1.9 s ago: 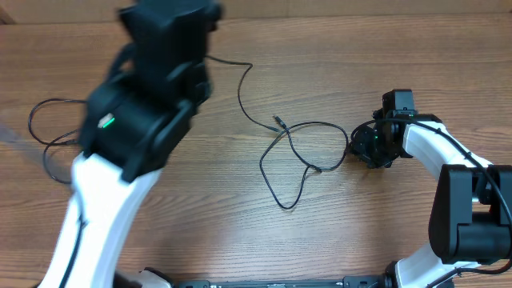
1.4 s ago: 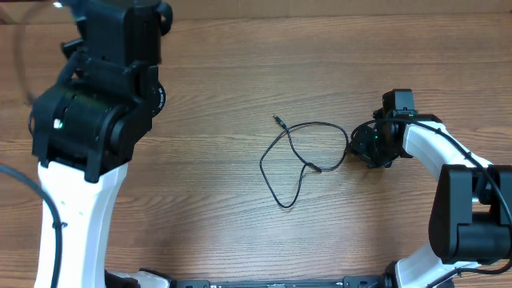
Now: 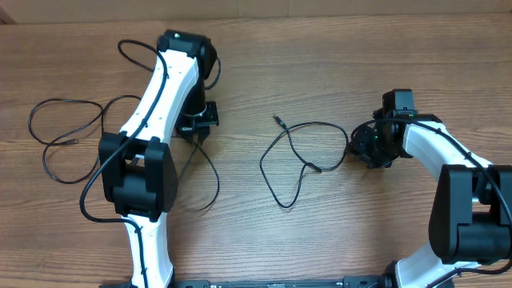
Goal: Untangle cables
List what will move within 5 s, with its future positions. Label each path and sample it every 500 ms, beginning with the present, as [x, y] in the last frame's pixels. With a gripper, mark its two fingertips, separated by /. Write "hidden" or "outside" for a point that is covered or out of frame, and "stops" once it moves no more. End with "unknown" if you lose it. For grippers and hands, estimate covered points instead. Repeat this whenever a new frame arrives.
short thin black cable: [194, 172] [192, 176] [191, 173] [192, 163] [192, 152] [193, 154] [193, 163] [193, 172] [194, 170] [194, 170] [208, 147]
robot's left gripper: [194, 145]/[200, 144] [181, 148]/[205, 141] [183, 154]/[197, 147] [211, 136]/[211, 136] [206, 89]/[206, 89] [197, 110]/[197, 110] [211, 145]/[211, 145] [213, 154]/[229, 158] [210, 138]/[225, 140] [220, 141]/[221, 141] [234, 114]/[234, 114]

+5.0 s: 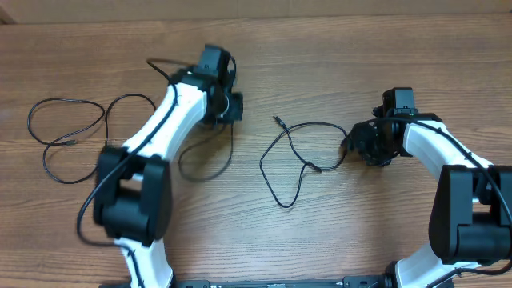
short thin black cable: [208, 147] [194, 97] [151, 101] [110, 119] [128, 116] [133, 107] stops
robot's left gripper: [234, 114]/[234, 114] [203, 54]/[204, 54] [152, 51]/[153, 51] [91, 76]/[92, 76] [91, 82]/[119, 72] [158, 91]/[181, 86] [238, 101]/[261, 103] [277, 120]/[296, 123] [278, 110]/[297, 115] [286, 113]/[299, 112] [290, 130]/[310, 122]
robot's right gripper: [344, 145]/[363, 155] [338, 138]/[368, 154] [338, 138]/[368, 154] [338, 138]/[368, 154] [338, 138]/[368, 154] [338, 135]/[367, 151] [326, 131]/[350, 147] [322, 137]/[347, 157] [330, 143]/[357, 163] [378, 139]/[398, 167] [391, 139]/[409, 168]

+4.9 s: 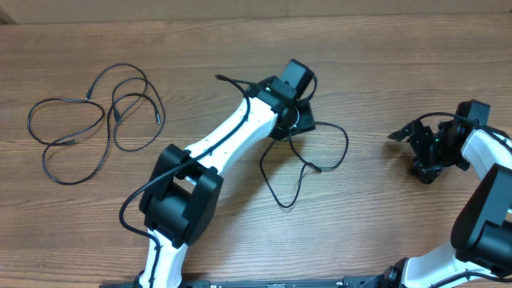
black cable with USB plug: [302, 158] [302, 158] [295, 155] [276, 149] [270, 152] [270, 152] [270, 152] [256, 135] [243, 117] [230, 100] [146, 100]
robot's left gripper: [292, 130]/[310, 123] [291, 132]/[312, 116] [279, 127]/[287, 119] [259, 129]/[265, 127] [240, 134]/[255, 131] [247, 128]/[265, 119] [246, 135]/[257, 118] [246, 131]/[247, 130] [254, 113]/[254, 113] [229, 50]/[229, 50] [137, 46]/[137, 46]

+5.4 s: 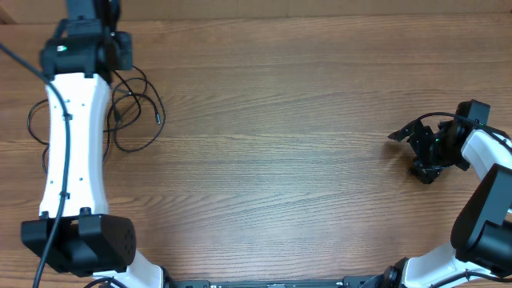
black cable with USB plug: [114, 99] [108, 99] [130, 108] [140, 111] stops
robot's left gripper: [103, 51]/[103, 51] [99, 63]/[99, 63] [93, 70]/[109, 70] [91, 74]/[119, 73] [118, 87]/[154, 83] [139, 94]/[174, 91] [138, 94]/[173, 91] [138, 94]/[173, 91] [137, 94]/[172, 92] [146, 93]/[181, 93] [163, 81]/[203, 91]

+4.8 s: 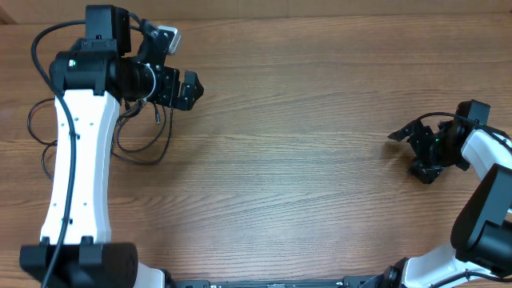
robot's left gripper: [163, 83]/[201, 91] [157, 82]/[198, 92] [158, 55]/[199, 68] [177, 89]/[213, 106] [176, 130]/[213, 146] [170, 156]/[207, 166] [153, 172]/[192, 174] [136, 169]/[178, 168] stops

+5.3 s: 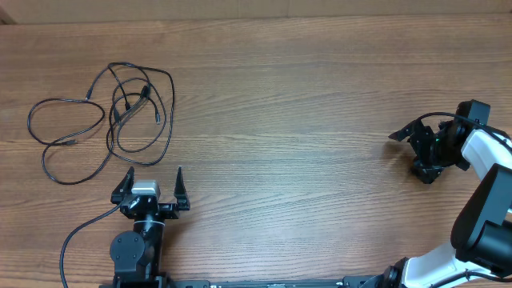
robot's right gripper: [391, 139]/[410, 168] [404, 126]/[424, 156] [421, 103]/[447, 130] [415, 103]/[452, 118] [390, 124]/[433, 122] [388, 155]/[439, 142] [371, 159]/[419, 148] [359, 166]/[401, 158] stops

